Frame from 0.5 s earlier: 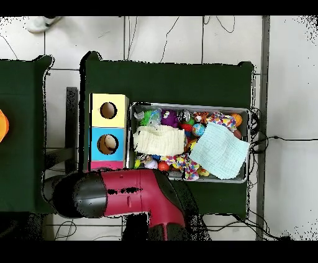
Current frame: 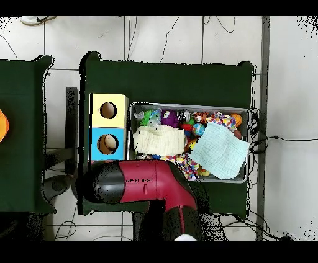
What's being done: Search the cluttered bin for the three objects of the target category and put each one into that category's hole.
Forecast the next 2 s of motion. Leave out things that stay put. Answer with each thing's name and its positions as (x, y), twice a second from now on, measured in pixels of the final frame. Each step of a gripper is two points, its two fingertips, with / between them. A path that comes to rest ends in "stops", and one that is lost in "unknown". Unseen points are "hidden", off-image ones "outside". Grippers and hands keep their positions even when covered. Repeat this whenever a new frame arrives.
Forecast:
gripper: (119, 170)/(131, 168) (128, 160)/(139, 157) (134, 158)/(144, 156) (139, 156)/(150, 154) (146, 157)/(156, 155)

